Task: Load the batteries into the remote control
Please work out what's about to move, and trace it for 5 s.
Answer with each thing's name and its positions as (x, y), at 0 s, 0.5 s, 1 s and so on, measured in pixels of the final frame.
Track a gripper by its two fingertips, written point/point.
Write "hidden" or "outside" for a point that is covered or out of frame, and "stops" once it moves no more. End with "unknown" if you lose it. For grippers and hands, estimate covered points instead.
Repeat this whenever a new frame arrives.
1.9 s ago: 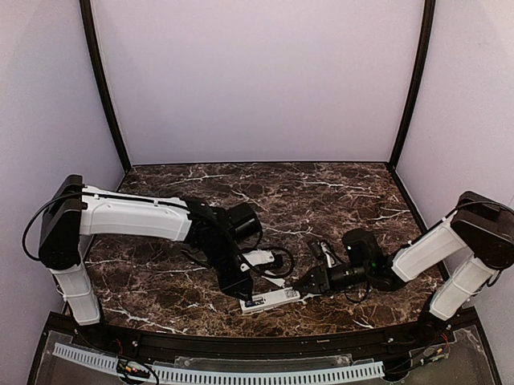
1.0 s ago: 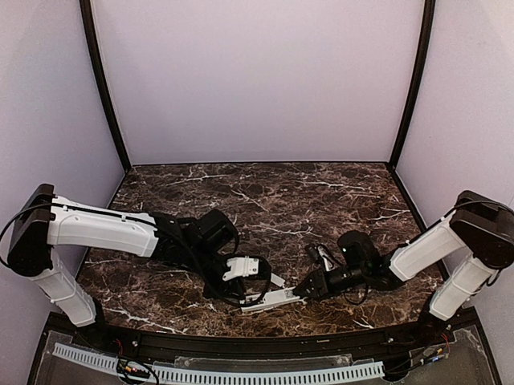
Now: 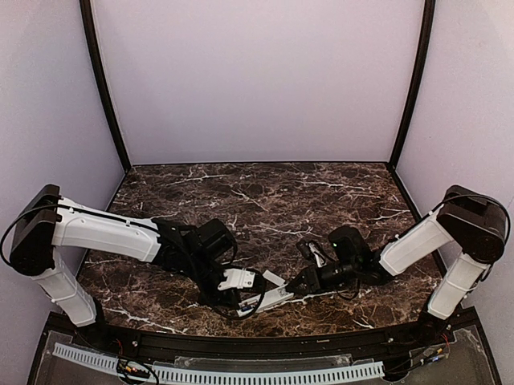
blue-purple battery: hidden hidden hidden hidden hidden hidden (243, 274) (243, 274) (241, 274) (237, 276) (233, 278)
robot's left gripper: (240, 303)/(238, 309) (242, 304)/(241, 310) (244, 306)/(243, 311) (247, 309)/(246, 310) (251, 307)/(250, 309) (260, 275)/(260, 284) (232, 230)/(249, 256) (236, 253)/(247, 264) (242, 266)/(248, 271) (240, 266)/(245, 271) (233, 269)/(238, 273)
robot's right gripper: (286, 289)/(291, 290) (286, 289)/(291, 290) (286, 290)/(291, 290) (286, 290)/(291, 290) (287, 290)/(291, 290) (287, 288)/(293, 288) (296, 264)/(308, 264) (306, 255)/(318, 253) (308, 256)/(320, 254) stops

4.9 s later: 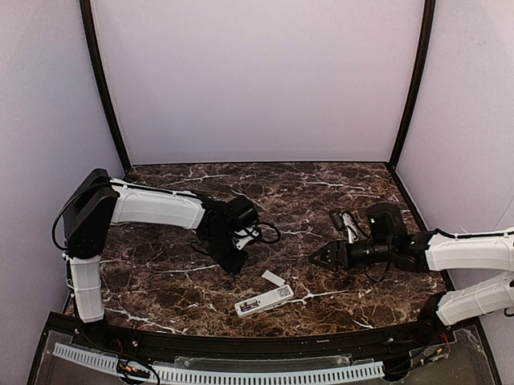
blue-purple battery: (233, 278) (232, 279) (230, 280) (234, 274) (278, 215) (296, 215) (295, 220) (294, 226) (295, 233) (301, 245) (309, 249)
robot's left gripper: (234, 269)/(238, 273) (229, 268)/(237, 274) (232, 273)/(235, 275) (240, 266)/(243, 267) (282, 199)/(283, 199) (297, 201)/(299, 202) (298, 207)/(299, 207) (298, 215)/(299, 215) (295, 218)/(300, 219) (247, 188)/(263, 217) (280, 270)/(275, 301)
robot's right gripper: (310, 259)/(321, 257) (311, 259)/(322, 257) (311, 259)/(323, 257) (311, 258)/(321, 256) (306, 245)/(309, 242) (296, 232)/(296, 229) (295, 233)/(294, 229) (294, 228)/(293, 225) (293, 228)/(293, 227) (299, 244)/(299, 244) (308, 250)/(307, 251)

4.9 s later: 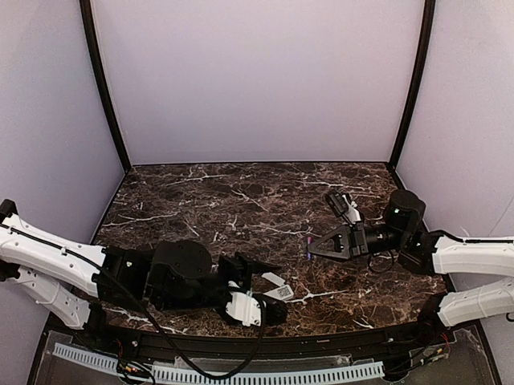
blue-purple battery: (309, 248) (305, 255) (297, 263) (292, 269) (287, 270) (284, 271) (286, 267) hidden hidden (247, 298) hidden
robot's left gripper: (278, 265)/(274, 301) (289, 280)/(284, 290) (291, 281)/(286, 288) (292, 279)/(288, 284) (290, 277)/(288, 280) (289, 278)/(287, 280) (290, 279)/(289, 282) (264, 236)/(265, 239) (256, 269)/(257, 271) (254, 284)/(255, 286) (253, 293)/(253, 295)
robot's right gripper: (309, 249)/(308, 250) (305, 256)/(304, 257) (296, 265)/(296, 266) (291, 270)/(291, 271) (287, 272)/(286, 273) (285, 273)/(284, 274) (300, 228)/(298, 236) (315, 250)/(318, 254) (300, 282)/(305, 284) (288, 282)/(293, 283) (287, 288)/(292, 288)

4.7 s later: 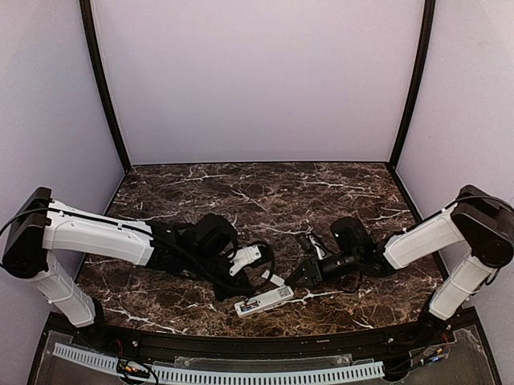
robot's left gripper: (252, 290)/(253, 293) (252, 295)/(253, 297) (252, 296)/(252, 298) (254, 299)/(255, 302) (255, 300)/(256, 303) (254, 299)/(255, 303) (254, 298)/(255, 303) (259, 294)/(260, 299) (258, 298)/(259, 301) (260, 299)/(260, 299) (256, 297)/(257, 302)

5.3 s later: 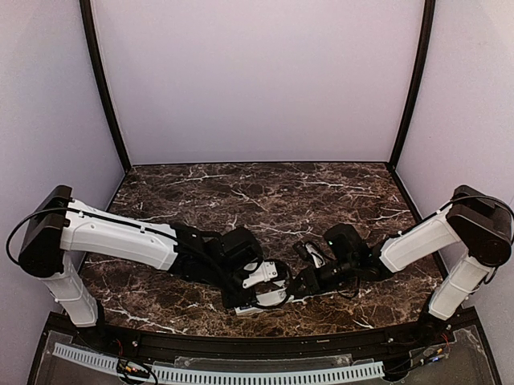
robot's left gripper: (253, 294)/(254, 300) (240, 300)/(241, 305) (243, 298)/(244, 302) (256, 296)/(257, 299) (235, 290)/(238, 297) (230, 298)/(235, 303) (231, 300)/(237, 304) (235, 301)/(241, 305) stops
robot's right gripper: (286, 292)/(292, 292) (286, 292)/(292, 292) (286, 292)/(292, 292) (287, 292)/(292, 292) (289, 279)/(295, 277) (269, 286)/(273, 285) (262, 298)/(266, 298) (257, 298)/(260, 298) (255, 299)/(257, 299) stops

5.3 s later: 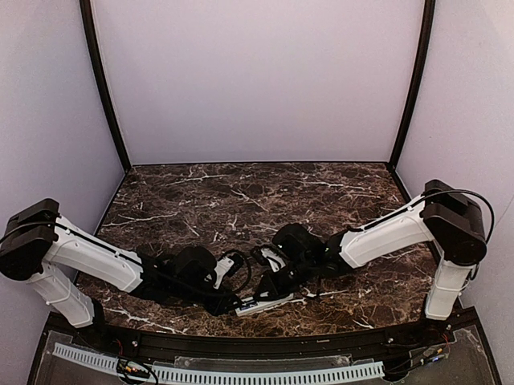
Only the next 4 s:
blue-purple battery: (249, 302) (249, 303) (249, 303) (226, 318) (226, 318) (226, 318) (226, 318) hidden hidden
robot's left gripper: (237, 302)/(242, 305) (243, 299)/(250, 304) (248, 299)/(253, 303) (251, 300)/(256, 304) (263, 270)/(274, 281) (215, 285)/(222, 297) (213, 311)/(216, 321) (221, 310)/(223, 318) (223, 317)/(224, 323)
robot's right gripper: (254, 299)/(255, 299) (254, 298)/(255, 298) (256, 298)/(257, 298) (274, 282)/(276, 281) (281, 278)/(285, 277) (283, 276)/(289, 274) (290, 270)/(295, 269) stops

